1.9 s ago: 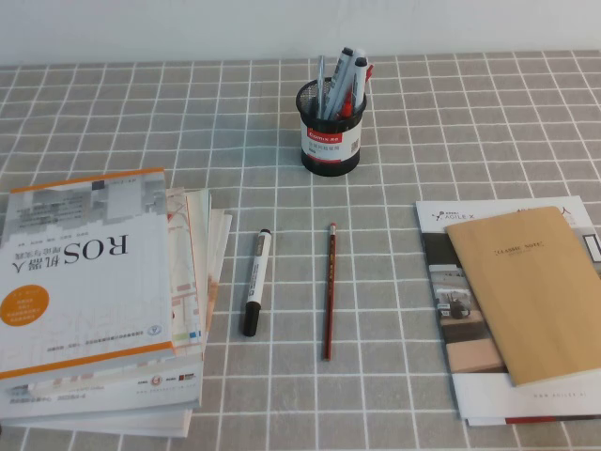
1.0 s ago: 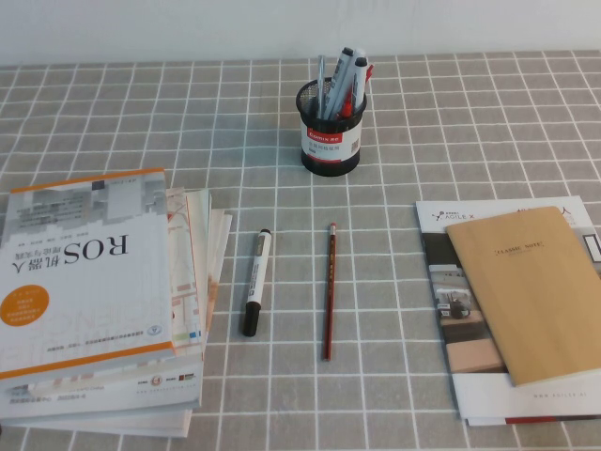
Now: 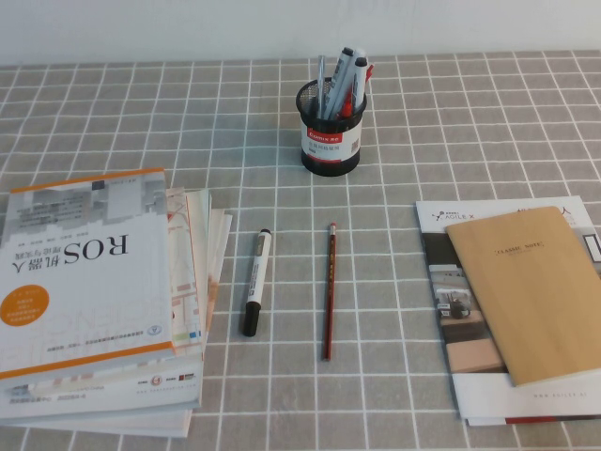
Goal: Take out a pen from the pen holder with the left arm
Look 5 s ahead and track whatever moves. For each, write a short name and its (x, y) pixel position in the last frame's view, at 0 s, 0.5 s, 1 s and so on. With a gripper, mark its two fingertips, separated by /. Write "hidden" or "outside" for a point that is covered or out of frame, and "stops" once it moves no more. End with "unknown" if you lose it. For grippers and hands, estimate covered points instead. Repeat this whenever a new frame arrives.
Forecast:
black robot gripper: outside outside (168, 137)/(165, 105) (229, 107)/(235, 78) (290, 75)/(302, 48) (308, 73)/(320, 46) (315, 81)/(325, 56) (320, 88)/(329, 63) (321, 85)/(326, 58) (322, 83)/(323, 54) (322, 78)/(322, 48)

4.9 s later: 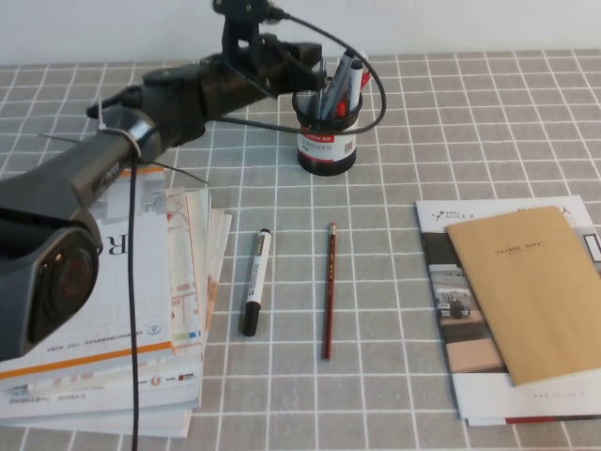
silver pen: (318, 106) (318, 106) (318, 106) (318, 106) (318, 106) (323, 107) (329, 115) stops
black mesh pen holder: (327, 128) (327, 128) (327, 128) (327, 128) (327, 128) (332, 129) (340, 136) stops
black robot gripper: (322, 81)/(321, 50) (324, 69)/(328, 41) (325, 75)/(336, 50) (315, 80)/(327, 56) (302, 91)/(316, 67) (310, 105)/(326, 83) (317, 107)/(314, 89) (320, 82)/(300, 66) (331, 68)/(309, 53) (336, 77)/(314, 64) (337, 77)/(320, 66)

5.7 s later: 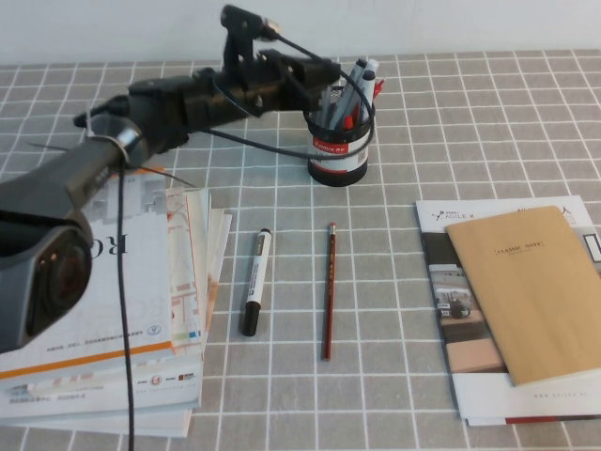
silver pen: (323, 114) (282, 145) (240, 177) (225, 213) (227, 252) (228, 275) (232, 276) (239, 276) stops
black robot gripper: (339, 72)/(330, 64) (305, 99)/(301, 89) (270, 126)/(272, 114) (255, 162)/(259, 149) (253, 203)/(258, 191) (252, 227)/(257, 216) (264, 208)/(264, 172) (242, 185)/(234, 142) (150, 207)/(148, 148) (111, 281)/(108, 237) (109, 377)/(100, 364)

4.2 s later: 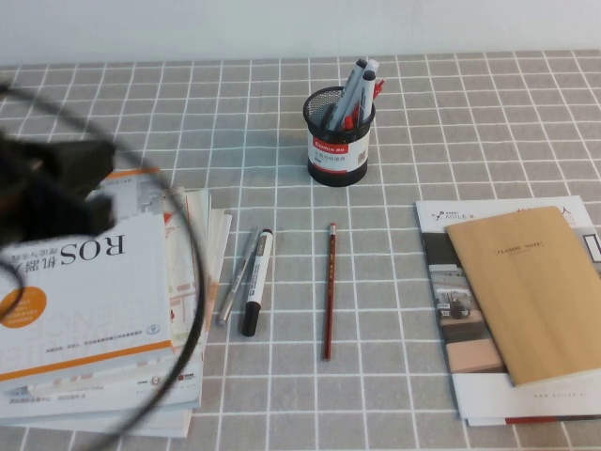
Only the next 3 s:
black robot gripper: (113, 216)/(114, 150) (111, 323)/(105, 295) (106, 397)/(98, 384) (43, 410)/(38, 400) outside outside outside

